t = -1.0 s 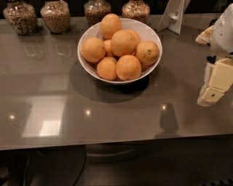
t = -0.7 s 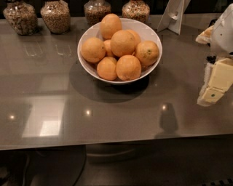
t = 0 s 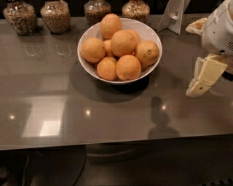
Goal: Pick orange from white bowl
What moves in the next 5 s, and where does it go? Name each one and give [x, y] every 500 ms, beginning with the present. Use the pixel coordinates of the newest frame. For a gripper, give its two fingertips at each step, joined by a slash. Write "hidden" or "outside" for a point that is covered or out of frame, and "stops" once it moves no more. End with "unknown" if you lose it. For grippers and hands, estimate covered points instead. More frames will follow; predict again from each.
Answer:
robot gripper: [187, 29]/[188, 94] [175, 17]/[174, 78] [167, 11]/[163, 61] [159, 17]/[157, 59] [151, 24]/[150, 57] [146, 29]/[146, 56] [146, 32]/[145, 58] [146, 34]/[145, 61] [145, 38]/[145, 64] [143, 40]/[143, 66] [142, 41]/[142, 67]

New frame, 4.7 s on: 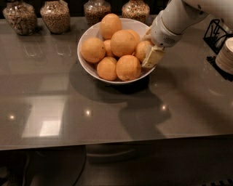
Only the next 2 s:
orange: [147, 53] [146, 52] [147, 52] [148, 50] [150, 45]
robot gripper: [142, 41]/[142, 66] [142, 42]/[142, 67] [142, 42]/[143, 67] [143, 40]/[144, 65] [146, 33]/[148, 60]

